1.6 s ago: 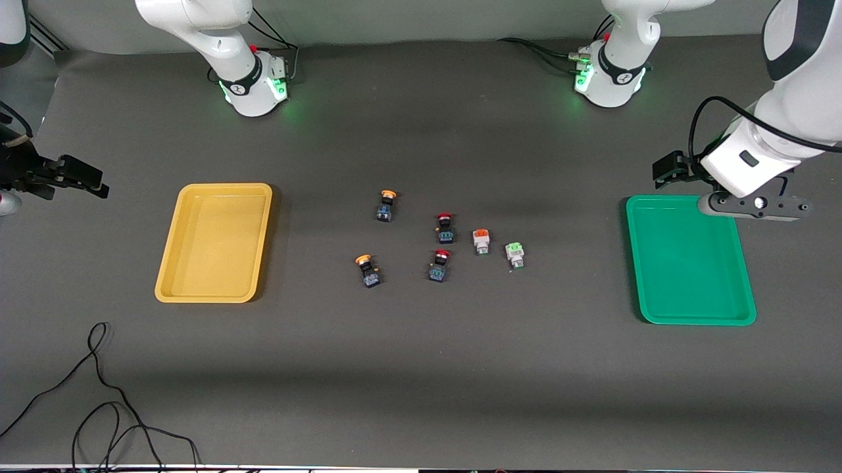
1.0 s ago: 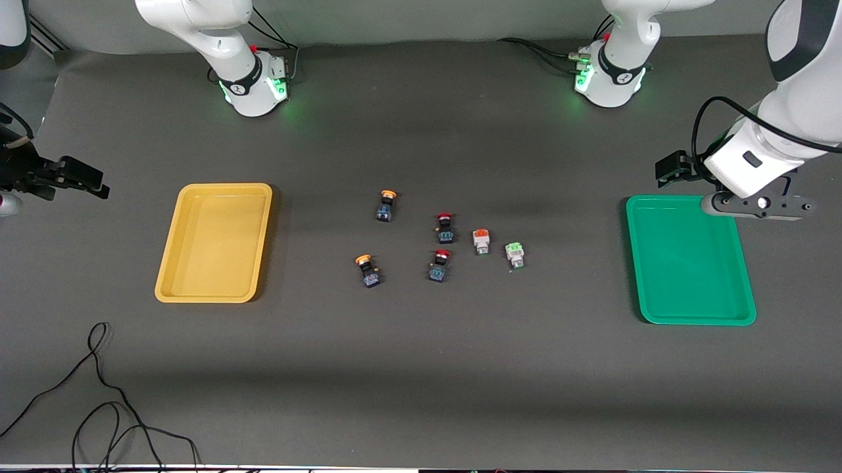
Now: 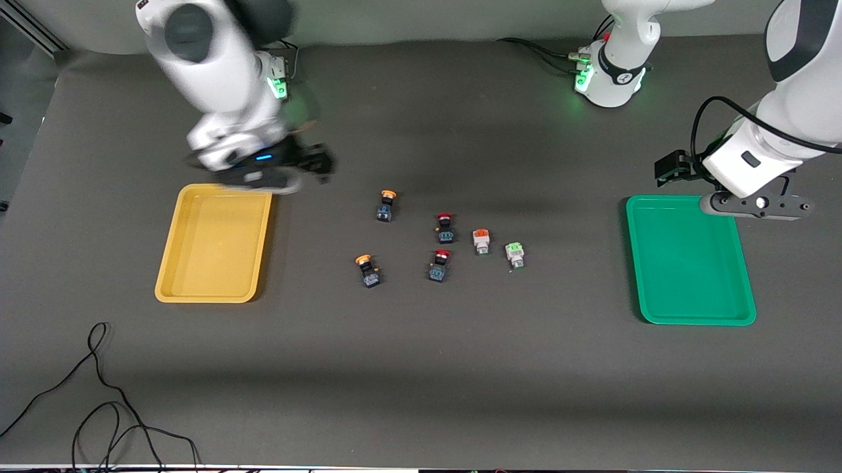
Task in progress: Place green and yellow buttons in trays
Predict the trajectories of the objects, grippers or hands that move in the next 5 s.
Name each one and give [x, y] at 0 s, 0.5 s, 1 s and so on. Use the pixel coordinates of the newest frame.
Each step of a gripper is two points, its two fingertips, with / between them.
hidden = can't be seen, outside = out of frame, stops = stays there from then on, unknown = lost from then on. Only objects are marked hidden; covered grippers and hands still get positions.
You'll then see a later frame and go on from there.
yellow-capped black button: [387, 205] hidden hidden hidden hidden hidden hidden [219, 196] [137, 217] [150, 227] [175, 237]
white button with green top: [514, 255] [514, 255] [514, 255] [514, 255] hidden hidden hidden hidden hidden [797, 243] [774, 253]
robot's left gripper: [661, 182]/[714, 186] [655, 185]/[708, 188] [575, 203]/[623, 200] [518, 242]/[559, 237] [495, 251]/[530, 247] [499, 253]/[530, 250] [506, 254]/[520, 252] [511, 254]/[526, 251] [569, 203]/[590, 198] [734, 216]/[759, 216] [762, 249]/[783, 252]
robot's right gripper: [276, 178]/[321, 181] [358, 148]/[400, 149] [363, 198]/[399, 199] [368, 220]/[401, 222] [373, 219]/[398, 220] [378, 216]/[390, 216] [343, 192]/[358, 193] [201, 227]/[216, 224] [132, 242]/[146, 238] [146, 245]/[158, 242] [172, 250]/[184, 247]

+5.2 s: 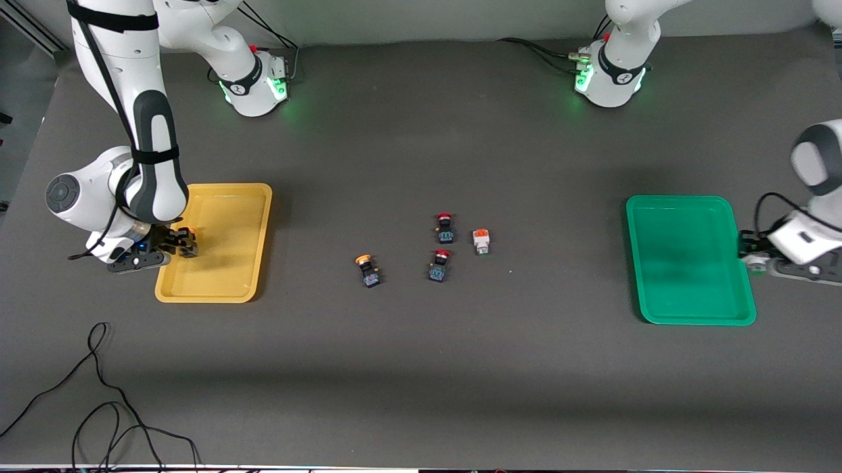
yellow-capped black button: [368, 271] [368, 271] [368, 271] [368, 271] hidden hidden [301, 255] [241, 251] [212, 246] [232, 246] [236, 248]
white button with green top: [756, 260] [737, 262] [718, 263] [703, 264] stops
robot's left gripper: [743, 254]/[762, 257] [698, 258]/[714, 261] [694, 260]/[710, 261] [706, 245]/[746, 250] [670, 225]/[715, 228] [537, 238]/[578, 237] [494, 250]/[529, 248] [474, 248]/[507, 243] [470, 237]/[495, 233] [477, 241]/[491, 238] [524, 232]/[541, 227]
robot's right gripper: [174, 250]/[189, 247] [157, 263]/[191, 255] [227, 273]/[265, 263] [330, 273]/[366, 263] [361, 276]/[393, 270] [364, 282]/[381, 279] [331, 273]/[350, 272] [221, 268]/[241, 264] [199, 256]/[217, 253] [224, 250]/[243, 248] [203, 254]/[238, 249]

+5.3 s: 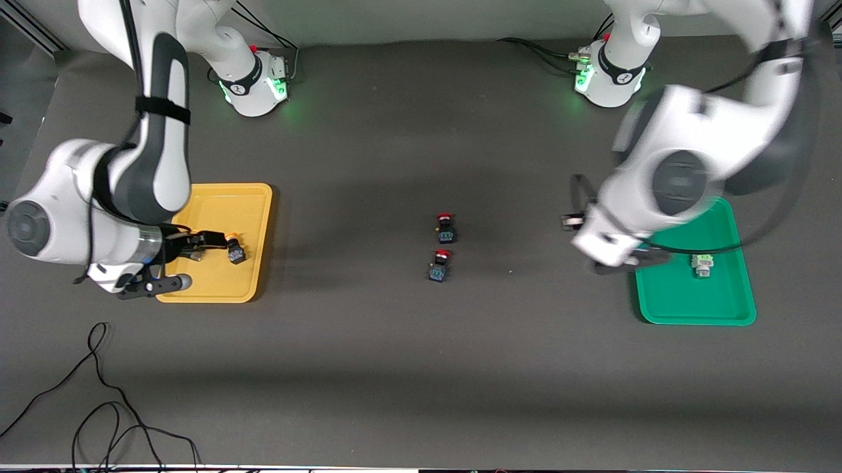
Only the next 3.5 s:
white button with orange top: [575, 223] [686, 254] [677, 263] [670, 260] stops
robot's left gripper: [583, 225]/[603, 221] [680, 242]/[701, 241] [662, 259]/[680, 259] [664, 254]/[680, 253] [657, 253]/[673, 252] [659, 255]/[696, 255] [715, 206]/[766, 207] [725, 179]/[784, 183]
robot's right gripper: [185, 251]/[223, 244] [144, 229]/[189, 219] [116, 215]/[167, 206] [93, 214]/[144, 209] [83, 196]/[132, 191] [57, 183]/[106, 182] stops

